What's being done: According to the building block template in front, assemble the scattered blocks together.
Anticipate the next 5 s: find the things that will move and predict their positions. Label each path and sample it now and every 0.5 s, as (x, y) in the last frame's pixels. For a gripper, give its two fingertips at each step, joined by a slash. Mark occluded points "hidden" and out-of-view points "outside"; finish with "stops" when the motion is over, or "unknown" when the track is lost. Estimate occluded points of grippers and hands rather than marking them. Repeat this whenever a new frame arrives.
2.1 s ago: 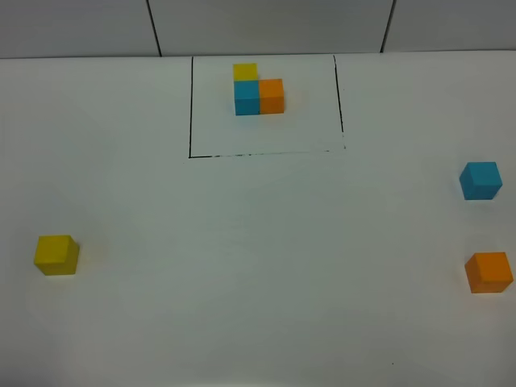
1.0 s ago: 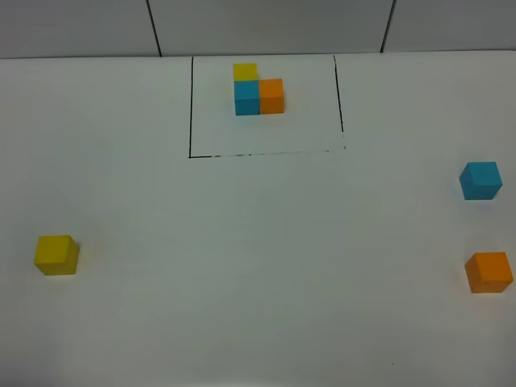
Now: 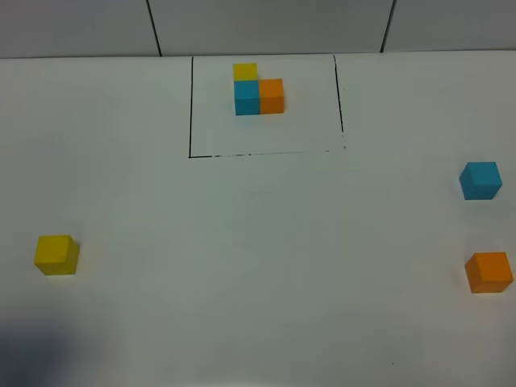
yellow block: (56, 255) (56, 255) (56, 255) (56, 255) (56, 255) (56, 255) (62, 247) (78, 228) (93, 209) (135, 191) (224, 175)
left gripper: outside (39, 244)/(0, 247) (74, 241)/(0, 242) (72, 244)/(1, 245) (80, 249)/(7, 249) (87, 253)/(12, 254) (95, 249)/(24, 247) (104, 234)/(47, 224) (113, 219)/(69, 202) (149, 205)/(119, 183) (233, 194)/(217, 171)

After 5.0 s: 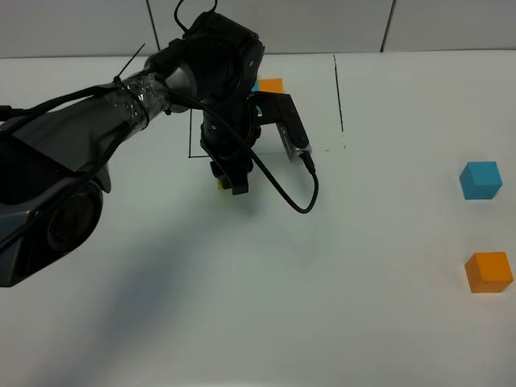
yellow block: (231, 174) (241, 173) (256, 177) stops
left gripper: (240, 193)/(225, 170) (241, 195)/(239, 168) (252, 204)/(256, 173) (253, 204)/(257, 173) (254, 205)/(257, 173) (252, 207)/(256, 161) (250, 166)/(245, 133) (192, 103)/(173, 82) (102, 89)/(74, 69) outside outside

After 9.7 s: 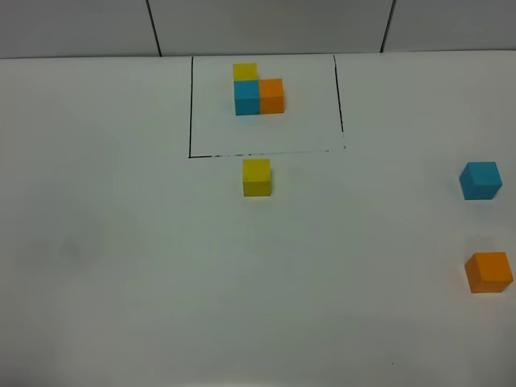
blue block: (481, 181) (481, 181) (481, 181) (481, 181) (481, 181) (482, 181) (473, 186) (393, 202) (298, 219) (256, 221) (259, 222)
right gripper: outside (514, 234)/(514, 238) (474, 198)/(514, 201) (456, 186)/(514, 190) (458, 189)/(511, 191) (462, 193)/(504, 192) (456, 200)/(491, 198) (376, 216)/(411, 215) (280, 232)/(315, 233) (239, 234)/(272, 234) (242, 238)/(275, 236)

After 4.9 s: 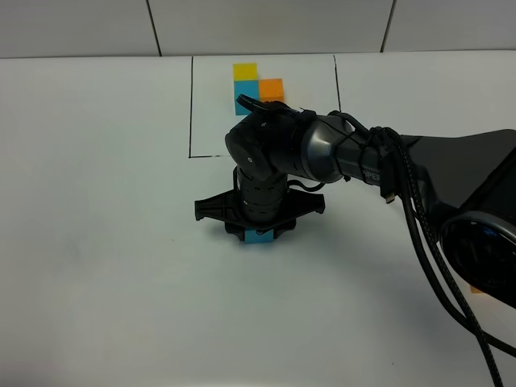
blue block: (259, 223) (257, 217) (256, 210) (256, 207) (256, 205) (256, 203) (256, 203) (255, 203) (254, 203) (254, 203) (260, 202)
right gripper: (242, 239)/(276, 237) (240, 232)/(273, 230) (239, 226)/(272, 225) (239, 223)/(272, 222) (239, 219)/(271, 219) (239, 218)/(271, 217) (239, 218)/(271, 217) (238, 218)/(271, 217) (235, 216)/(272, 215) (233, 214)/(278, 211) (244, 213)/(284, 208)

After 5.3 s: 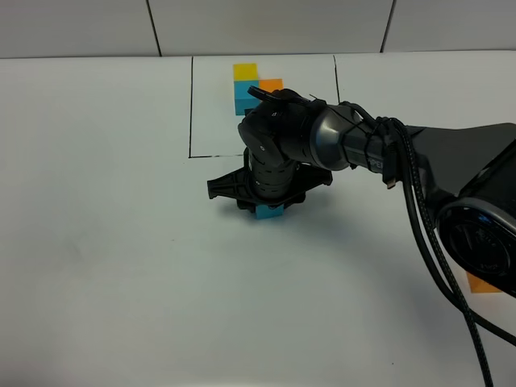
right gripper: (252, 212)/(285, 207) (252, 211)/(285, 207) (250, 209)/(285, 207) (239, 211)/(288, 209) (241, 212)/(309, 205) (281, 193)/(354, 180) (417, 215)/(497, 218) (459, 256)/(514, 259) (468, 269)/(514, 271) (472, 279)/(514, 280) (475, 285)/(514, 286)

